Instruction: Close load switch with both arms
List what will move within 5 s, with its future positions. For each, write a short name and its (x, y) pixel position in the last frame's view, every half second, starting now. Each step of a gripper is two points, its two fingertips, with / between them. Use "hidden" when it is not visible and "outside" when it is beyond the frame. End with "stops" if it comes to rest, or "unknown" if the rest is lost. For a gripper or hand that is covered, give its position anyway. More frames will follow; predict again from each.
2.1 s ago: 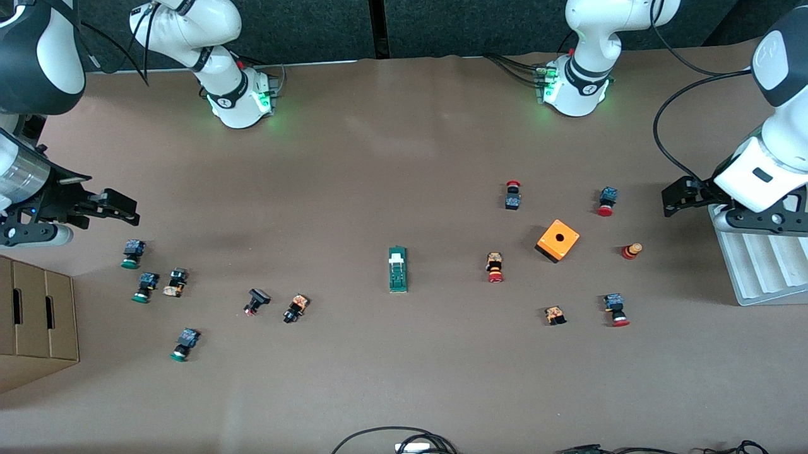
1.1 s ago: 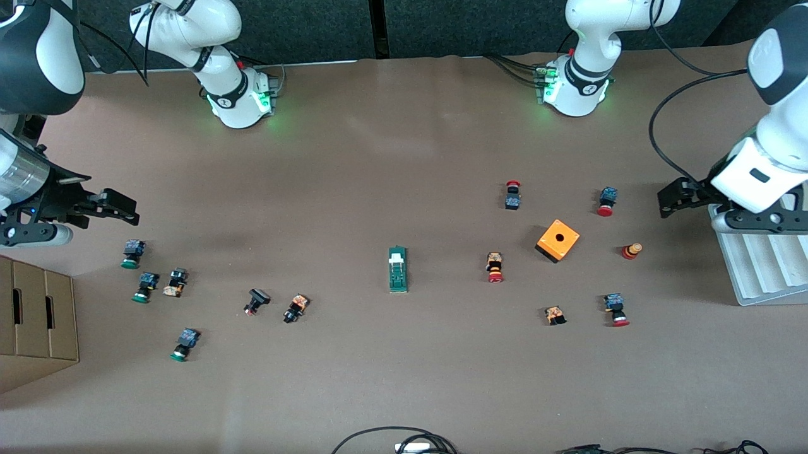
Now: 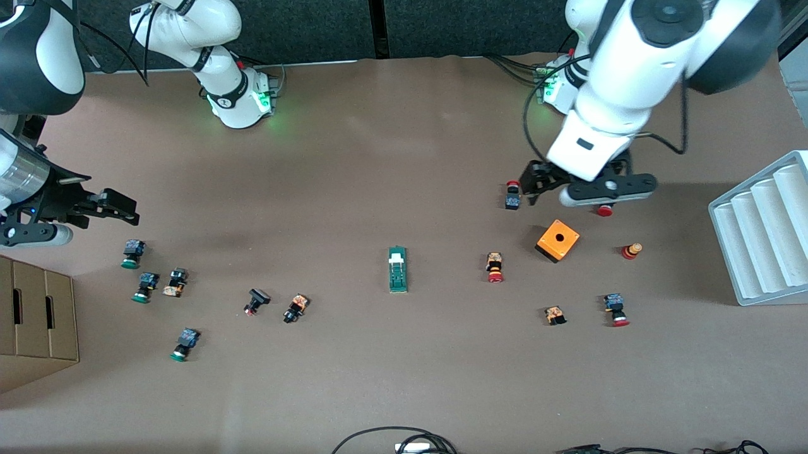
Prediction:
robot's left gripper: (532, 203)/(580, 197) (467, 208)/(511, 197) (414, 216)/(454, 203) (387, 225)/(423, 216) (379, 244)/(413, 241) (382, 256)/(415, 254) (381, 260)/(412, 258) (382, 262)/(410, 260) stops
robot's right gripper: (89, 225)/(136, 222) (89, 225)/(136, 222) (89, 225)/(136, 222) (85, 226)/(131, 223) (89, 234)/(135, 233) (106, 243)/(151, 241) (106, 243)/(151, 241) (111, 244)/(156, 240) (159, 247)/(202, 246) (236, 254)/(274, 264) (311, 268)/(338, 291)

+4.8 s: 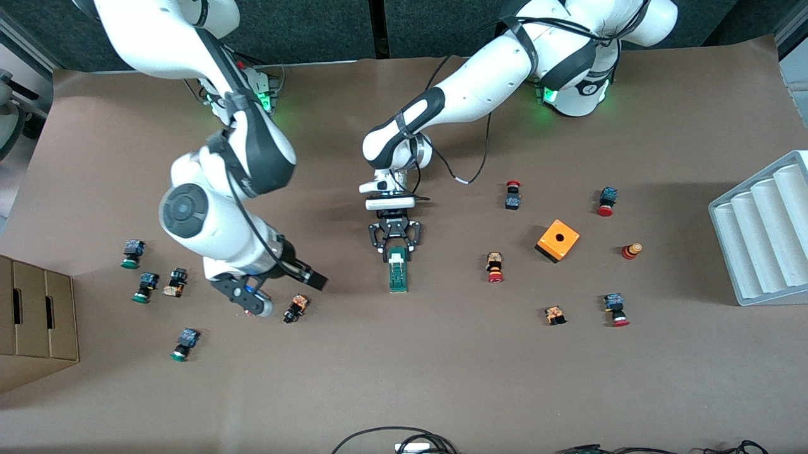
robot's right gripper: (292, 266)/(323, 285) (352, 261)/(372, 290) (389, 257)/(402, 285) (388, 258)/(397, 278) (394, 256)/(401, 273) stops

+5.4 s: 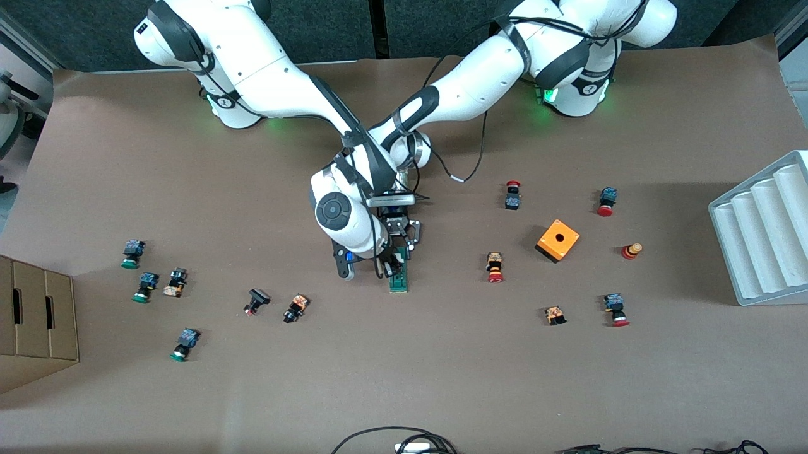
white load switch lever: (396, 260) (396, 260) (396, 260) (396, 261) (396, 262) (396, 265) (396, 266) (396, 268) (396, 269) (396, 272) (396, 278)
robot's right gripper: (395, 255)/(398, 268) (394, 255)/(398, 268) (394, 256)/(398, 269) (395, 257)/(398, 270) (395, 260)/(397, 273) (393, 264)/(395, 275) (393, 265)/(395, 273) (394, 266)/(396, 273) (395, 268)/(396, 275) (394, 270)/(395, 277) (392, 276)/(394, 283)

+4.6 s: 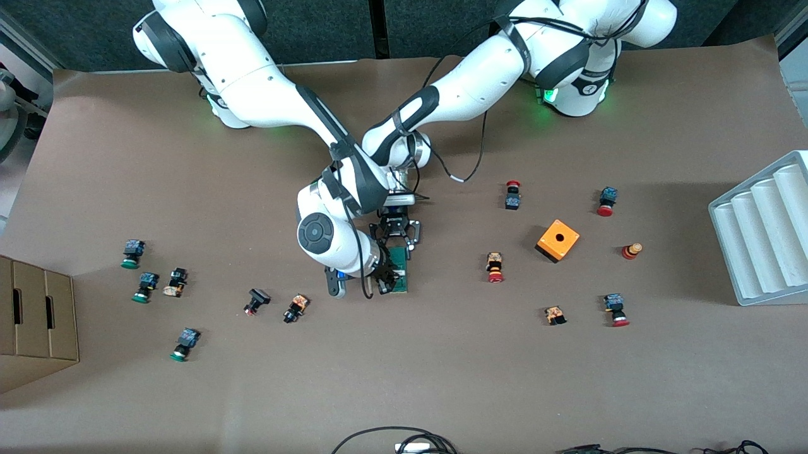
white load switch lever: (396, 272) (396, 280) (397, 283) (398, 287) stops
robot's right gripper: (394, 272)/(396, 279) (392, 277)/(393, 284) (391, 281)/(392, 289) (392, 285)/(393, 292) (392, 287)/(393, 294) (392, 287)/(393, 295) (392, 286)/(394, 296) (375, 276)/(385, 309) (271, 254)/(297, 282) (152, 226)/(191, 234) (75, 206)/(119, 204)

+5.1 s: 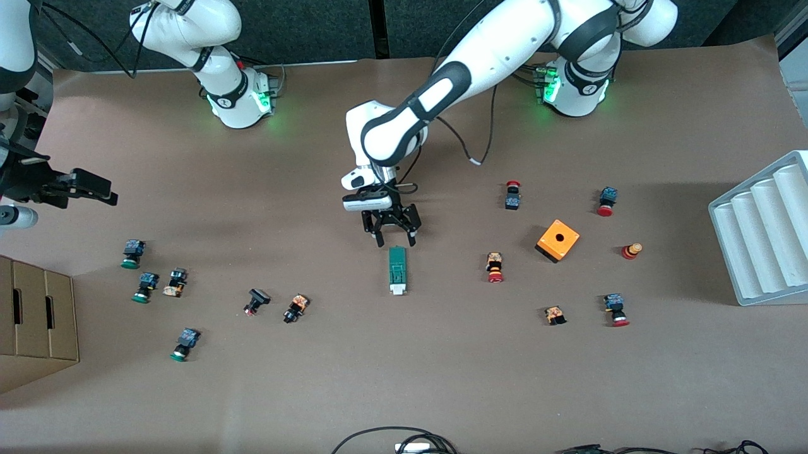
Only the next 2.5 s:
robot's left gripper: (382, 249)/(412, 248) (392, 238)/(420, 248) (415, 231)/(446, 248) (473, 212)/(513, 233) (557, 222)/(608, 236) (612, 225)/(667, 233)

